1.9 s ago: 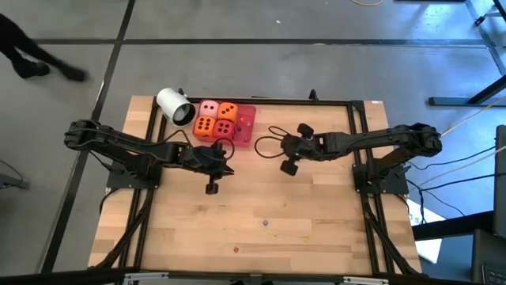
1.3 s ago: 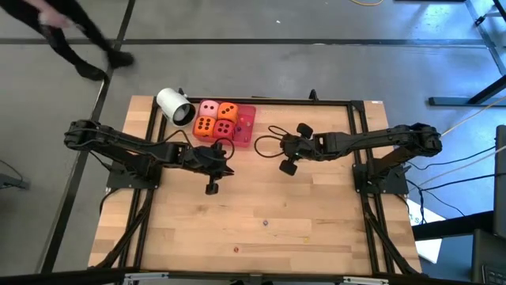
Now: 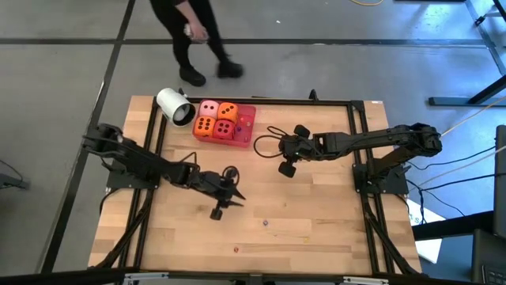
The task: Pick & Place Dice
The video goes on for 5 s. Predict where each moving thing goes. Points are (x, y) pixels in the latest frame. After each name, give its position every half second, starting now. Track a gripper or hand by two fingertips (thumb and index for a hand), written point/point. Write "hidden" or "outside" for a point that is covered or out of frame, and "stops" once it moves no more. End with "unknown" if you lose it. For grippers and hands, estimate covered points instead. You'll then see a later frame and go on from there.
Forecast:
small red die: (236, 249) (236, 249) (236, 249) (236, 249) (236, 249) (236, 249) (236, 249) (238, 243) (244, 230) hidden hidden
human hand: (207, 36)/(202, 42) (249, 45)/(243, 50) (305, 53)/(298, 57) (360, 61)/(354, 65) (416, 69)/(410, 72) (454, 86)/(447, 89) (485, 100)/(477, 103) outside outside outside outside
robot's left gripper: (245, 200)/(243, 205) (241, 229)/(236, 236) (238, 254)/(233, 260) (238, 256)/(233, 261) (241, 252)/(237, 258) (240, 250)/(235, 256) (238, 250)/(236, 253) (242, 245)/(240, 248) (250, 224)/(249, 227) (245, 161)/(245, 163) (245, 129)/(246, 132)
robot's right gripper: (280, 151)/(280, 150) (279, 158)/(279, 157) (277, 175)/(277, 174) (272, 186)/(273, 186) (272, 189)/(273, 188) (272, 189)/(273, 188) (272, 189)/(273, 188) (272, 189)/(273, 188) (272, 189)/(273, 188) (272, 187)/(273, 187) (272, 183)/(272, 183)

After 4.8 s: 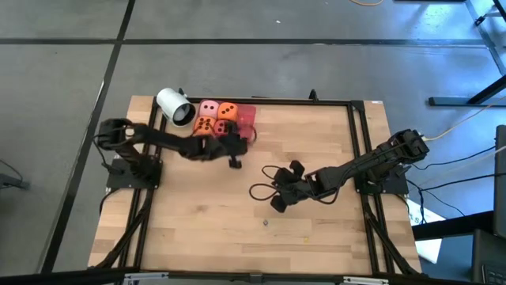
robot's left gripper: (247, 138)/(248, 141) (242, 127)/(243, 129) (241, 125)/(243, 130) (243, 121)/(244, 126) (243, 140)/(244, 146) (232, 167)/(232, 171) (215, 195)/(215, 198) (212, 205)/(212, 207) stops
robot's right gripper: (272, 184)/(272, 183) (272, 183)/(272, 183) (272, 183)/(272, 183) (272, 183)/(272, 183) (272, 188)/(273, 187) (267, 208)/(267, 207) (259, 213)/(259, 206) (259, 227)/(259, 216) (259, 229)/(259, 217) (259, 229)/(259, 217) (261, 233)/(261, 222)

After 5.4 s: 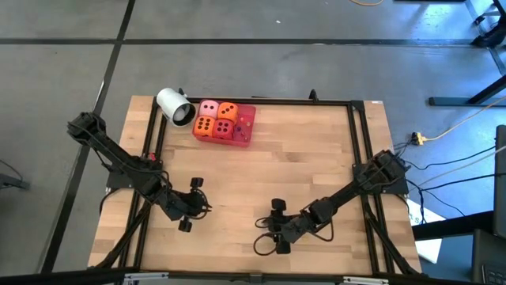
small blue die: (265, 222) (265, 222) hidden hidden hidden hidden hidden hidden (246, 133) (241, 134) (241, 135)
robot's left gripper: (211, 209)/(211, 211) (211, 209)/(211, 211) (211, 209)/(211, 211) (203, 218)/(202, 219) (204, 218)/(202, 219) (204, 218)/(203, 220) (204, 217)/(203, 219) (212, 201)/(212, 203) (213, 200)/(212, 202) (218, 190)/(218, 192) (221, 186)/(221, 188)
robot's right gripper: (263, 234)/(262, 223) (262, 229)/(261, 218) (285, 233)/(285, 222) (298, 239)/(297, 227) (296, 238)/(295, 227) (294, 235)/(294, 230) (274, 214)/(275, 210) (247, 148)/(249, 145) (244, 131)/(246, 128) stops

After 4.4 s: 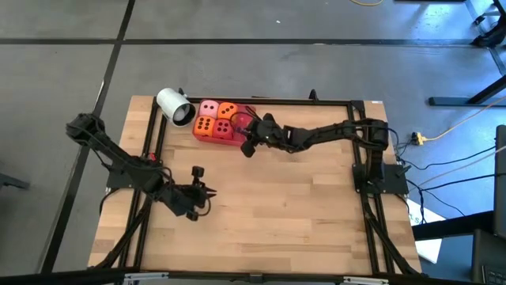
robot's left gripper: (216, 192)/(215, 195) (221, 185)/(221, 187) (222, 186)/(222, 188) (223, 188)/(223, 190) (225, 192)/(225, 194) stops
robot's right gripper: (243, 131)/(245, 128) (244, 133)/(246, 130) (241, 136)/(247, 129) (248, 160)/(251, 152) (283, 229)/(285, 221) (305, 257)/(304, 248) (305, 250)/(305, 241) (305, 247)/(306, 238) (307, 244)/(308, 235) (306, 248)/(306, 241) (305, 245)/(305, 241)

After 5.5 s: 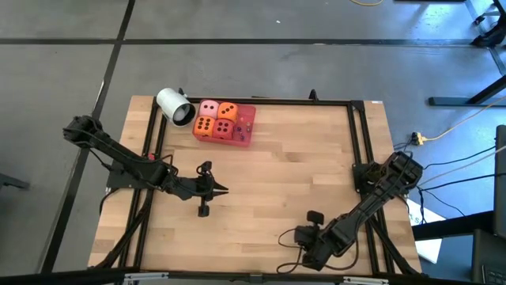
small yellow die: hidden hidden hidden hidden (247, 189) (246, 188) (246, 188) (246, 188) (246, 188) (244, 188) (242, 176)
robot's left gripper: (228, 190)/(228, 192) (229, 191)/(229, 193) (239, 190)/(239, 194) (244, 187)/(244, 196) (246, 187)/(246, 196) (248, 187)/(247, 196) (248, 188)/(247, 194) (248, 190)/(247, 193) (248, 190)/(247, 193) (247, 190)/(246, 193) (240, 174)/(240, 177)
robot's right gripper: (301, 242)/(302, 238) (282, 223)/(282, 219) (261, 195)/(262, 192) (249, 193)/(250, 190) (246, 188)/(247, 185) (244, 189)/(246, 186) (244, 189)/(246, 186) (244, 189)/(246, 186) (244, 189)/(246, 185) (244, 192)/(249, 181) (246, 193)/(251, 181)

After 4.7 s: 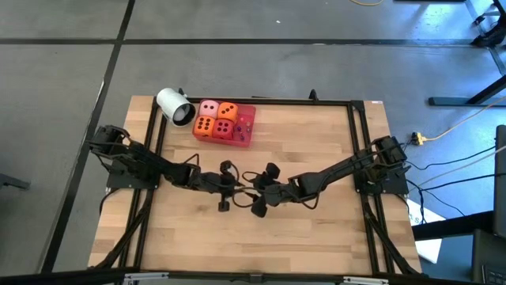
small yellow die: (244, 188) (242, 169) (240, 150) (238, 131) stops
robot's left gripper: (245, 188)/(245, 191) (239, 161)/(240, 164) (238, 130)/(239, 132) (237, 126)/(238, 130) (236, 124)/(238, 130) (237, 126)/(238, 129) (231, 131)/(231, 131) (218, 130)/(218, 130) (202, 127)/(202, 127) (191, 125)/(191, 125) (192, 127)/(192, 127)
robot's right gripper: (246, 192)/(250, 180) (246, 193)/(251, 181) (248, 194)/(252, 182) (248, 193)/(252, 181) (248, 193)/(252, 181) (248, 193)/(252, 181) (250, 182)/(250, 180) (272, 158)/(272, 158) (295, 157)/(295, 157) (304, 148)/(304, 148) (316, 149)/(316, 149)

